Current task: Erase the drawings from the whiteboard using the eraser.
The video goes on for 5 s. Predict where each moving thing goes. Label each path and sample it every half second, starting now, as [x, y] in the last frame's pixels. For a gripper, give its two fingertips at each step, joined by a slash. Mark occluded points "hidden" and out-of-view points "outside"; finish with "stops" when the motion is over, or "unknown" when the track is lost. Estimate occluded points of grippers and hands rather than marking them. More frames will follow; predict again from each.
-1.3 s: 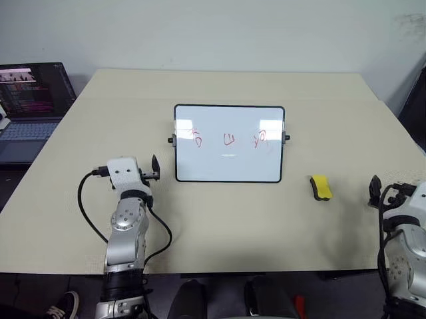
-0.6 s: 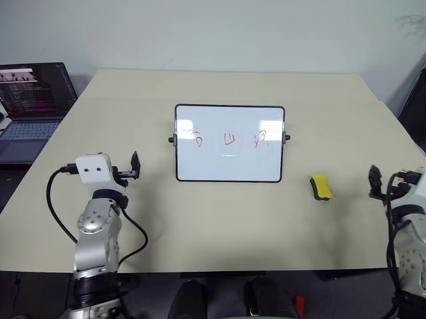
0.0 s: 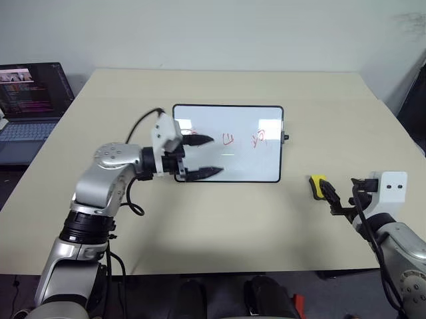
yellow and black eraser: [321, 187] [321, 187] [321, 187] [321, 187] [307, 181] [293, 174] [254, 157] [212, 135] hidden hidden [195, 124]
left gripper: [214, 140]/[224, 169] [227, 150]/[233, 180] [240, 159]/[242, 192] [250, 167]/[249, 201] [218, 160]/[226, 188] [186, 153]/[203, 175] [167, 147]/[190, 164] [171, 140]/[193, 157] [171, 143]/[193, 159] [169, 146]/[191, 161] [169, 146]/[191, 161]
right gripper: [320, 179]/[352, 179] [316, 179]/[345, 178] [312, 179]/[339, 177] [308, 179]/[331, 177] [295, 174]/[315, 170] [281, 170]/[299, 164] [242, 157]/[257, 147] [204, 138]/[216, 126] [196, 136]/[204, 122] [192, 135]/[198, 120] [189, 131]/[194, 116]

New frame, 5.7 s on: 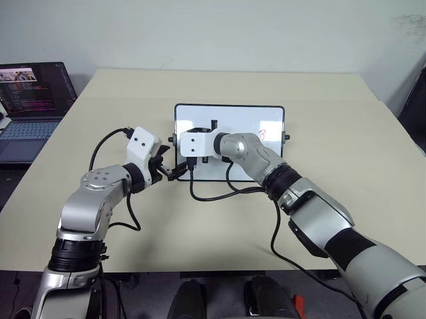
yellow and black eraser: hidden hidden hidden hidden hidden hidden hidden hidden hidden [242, 131] [254, 161]
left gripper: [170, 147]/[192, 161] [172, 146]/[193, 161] [174, 145]/[195, 161] [174, 145]/[195, 161] [174, 145]/[196, 161] [175, 145]/[197, 161] [175, 146]/[197, 161] [175, 146]/[197, 162] [175, 146]/[197, 162] [182, 145]/[202, 162] [184, 149]/[203, 166]
right gripper: [186, 145]/[190, 130] [192, 148]/[195, 134] [194, 135]/[199, 121] [195, 131]/[200, 118] [196, 142]/[200, 129] [197, 145]/[201, 131] [198, 139]/[202, 125] [197, 141]/[201, 127] [196, 134]/[202, 120] [228, 133]/[243, 120] [243, 163]/[256, 150]

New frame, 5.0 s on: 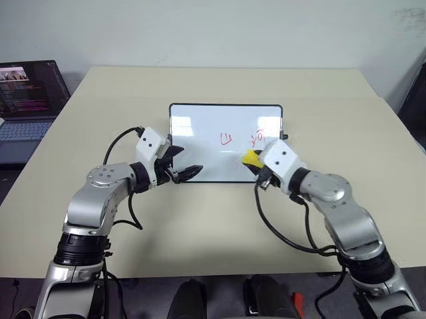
yellow and black eraser: [254, 161] [242, 151] [230, 140] [230, 142] [236, 153] [240, 132] hidden hidden hidden [229, 139] [234, 138]
left gripper: [184, 149]/[203, 166] [188, 150]/[206, 168] [191, 150]/[208, 169] [192, 151]/[209, 170] stops
right gripper: [243, 163]/[256, 150] [234, 154]/[245, 142] [224, 144]/[234, 133] [224, 146]/[233, 134] [231, 158]/[238, 145] [234, 136]/[244, 124] [232, 132]/[242, 120] [231, 141]/[240, 128] [230, 153]/[237, 140] [223, 143]/[232, 131] [227, 141]/[237, 129]

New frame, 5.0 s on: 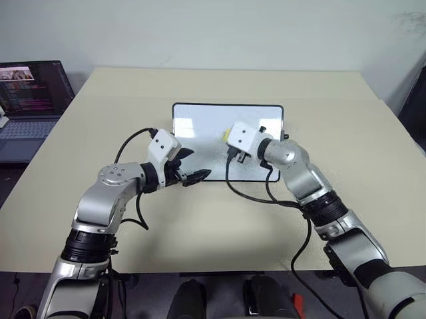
yellow and black eraser: [234, 138] [280, 156] [283, 156] [276, 142] [269, 128] [261, 137] [254, 150] [254, 152] [260, 140] [260, 142] [267, 138]
left gripper: [194, 152]/[212, 170] [208, 143]/[226, 163] [208, 141]/[225, 161] [206, 144]/[223, 163] [204, 146]/[220, 165] [203, 147]/[219, 165] [203, 148]/[219, 166] [203, 148]/[219, 167] [204, 147]/[220, 167] [207, 146]/[223, 165] [208, 146]/[224, 165]
right gripper: [227, 141]/[237, 129] [269, 156]/[284, 144] [272, 158]/[286, 147] [266, 144]/[279, 133] [260, 130]/[272, 120] [254, 140]/[265, 129] [247, 153]/[258, 141] [247, 155]/[257, 143] [253, 143]/[264, 131] [252, 146]/[263, 134] [259, 141]/[270, 129]

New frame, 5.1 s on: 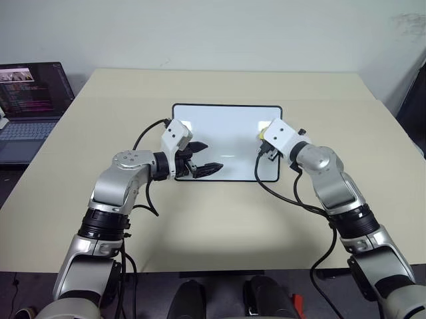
yellow and black eraser: [268, 136] hidden hidden [256, 151] [262, 139] [262, 141] [264, 151] [261, 169] [283, 175] [321, 181] [322, 176]
left gripper: [208, 146]/[224, 165] [209, 146]/[224, 165] [208, 146]/[223, 166] [200, 148]/[216, 167] [196, 153]/[211, 172] [197, 154]/[212, 173] [199, 155]/[214, 174] [204, 156]/[217, 176] [223, 155]/[235, 179] [249, 154]/[258, 182] [254, 162]/[258, 191]
right gripper: [261, 140]/[272, 128] [258, 138]/[269, 126] [253, 138]/[264, 126] [249, 155]/[259, 142] [255, 143]/[266, 131] [254, 144]/[265, 132] [257, 155]/[267, 143] [253, 173]/[264, 161] [273, 175]/[287, 165] [310, 177]/[328, 171] [311, 171]/[329, 165]

